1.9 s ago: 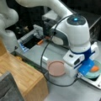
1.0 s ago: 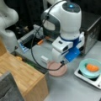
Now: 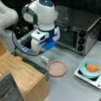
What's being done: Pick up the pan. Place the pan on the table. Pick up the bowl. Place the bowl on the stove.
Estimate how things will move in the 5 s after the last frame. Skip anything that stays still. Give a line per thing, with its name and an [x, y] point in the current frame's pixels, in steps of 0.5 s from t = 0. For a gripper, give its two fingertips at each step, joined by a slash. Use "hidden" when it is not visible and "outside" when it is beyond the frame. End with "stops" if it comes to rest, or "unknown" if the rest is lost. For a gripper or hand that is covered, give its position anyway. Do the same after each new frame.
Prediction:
gripper: [42, 53]/[51, 47] [34, 54]/[43, 49] [33, 56]/[42, 50] [34, 57]/[43, 50] [39, 60]/[47, 53] [43, 63]/[51, 56] [43, 63]/[51, 56] [42, 64]/[50, 57] [41, 64]/[49, 57] [42, 63]/[47, 59] [43, 62]/[45, 60]

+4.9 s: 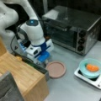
pink pan with white handle: [55, 68] [54, 67] [52, 62] [53, 58] [54, 56] [57, 54] [59, 53] [60, 56] [62, 62] [65, 73] [71, 84]
gripper: [43, 62]/[45, 60] [43, 61]/[45, 59] [41, 55]/[43, 53] [40, 51]/[43, 50] [41, 48]/[44, 46] [44, 45]/[46, 44] [45, 44]/[47, 43] [46, 46]/[48, 44] [47, 52]/[50, 50] [48, 63]/[51, 60] [53, 74]/[56, 71]

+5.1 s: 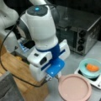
pink pan with white handle: [73, 87] [77, 95] [77, 98] [78, 98] [80, 99] [80, 99] [80, 99] [79, 99] [79, 99] [78, 99] [78, 99]
gripper: [54, 75]/[57, 72] [57, 83]/[60, 80] [58, 89]/[61, 86] [61, 86]/[63, 83] [63, 90]/[66, 87] [64, 91]/[66, 88] [65, 92]/[67, 89] [64, 93]/[66, 90] [64, 93]/[66, 90] [61, 94]/[66, 88] [59, 96]/[68, 86]

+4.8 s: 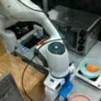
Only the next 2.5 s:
gripper: [59, 96]/[68, 86] [58, 96]/[68, 85] [56, 90]/[66, 79] [57, 82]/[68, 72] [57, 70]/[69, 61] [55, 58]/[67, 50]

